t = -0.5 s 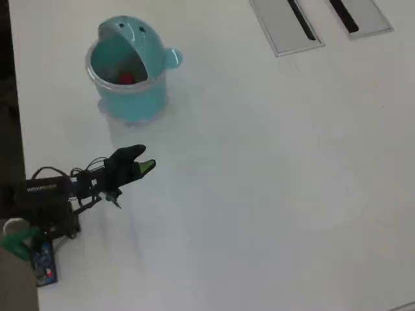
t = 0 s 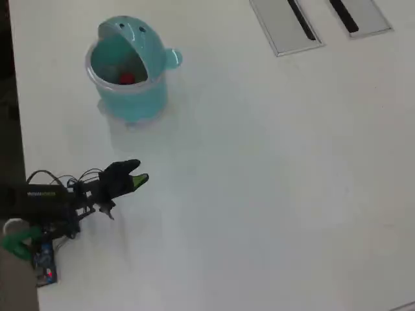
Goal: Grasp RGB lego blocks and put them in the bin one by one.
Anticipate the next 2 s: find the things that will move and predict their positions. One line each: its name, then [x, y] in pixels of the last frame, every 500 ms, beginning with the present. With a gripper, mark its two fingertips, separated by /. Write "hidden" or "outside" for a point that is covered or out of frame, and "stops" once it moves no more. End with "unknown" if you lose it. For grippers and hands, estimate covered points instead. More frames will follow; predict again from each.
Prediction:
gripper: [144, 163]/[147, 171] [137, 171]/[139, 179] [137, 175]/[139, 183] [141, 187]/[138, 195] [139, 191]/[134, 199]

